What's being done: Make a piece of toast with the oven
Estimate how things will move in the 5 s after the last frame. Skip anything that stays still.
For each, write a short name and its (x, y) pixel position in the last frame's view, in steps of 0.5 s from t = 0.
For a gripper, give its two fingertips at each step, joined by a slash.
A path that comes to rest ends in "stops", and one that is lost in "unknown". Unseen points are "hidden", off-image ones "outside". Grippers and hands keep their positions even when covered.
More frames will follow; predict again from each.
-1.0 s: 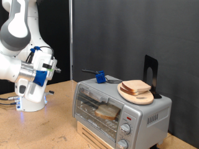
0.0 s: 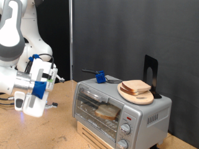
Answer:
gripper: (58, 104)/(64, 84) (64, 118)/(71, 97) (73, 115)/(78, 94) (87, 136)/(95, 114) (94, 131)/(99, 109) (104, 147)/(109, 125) outside/(106, 139) outside/(114, 141) outside/(124, 139) outside/(125, 138) outside/(124, 143)

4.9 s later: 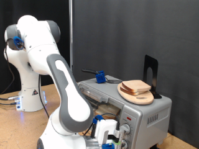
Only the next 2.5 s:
gripper: outside/(123, 144) (122, 147)/(123, 145) (123, 147)/(123, 144) (123, 146)/(123, 143) (123, 147)/(122, 144) outside/(110, 134)

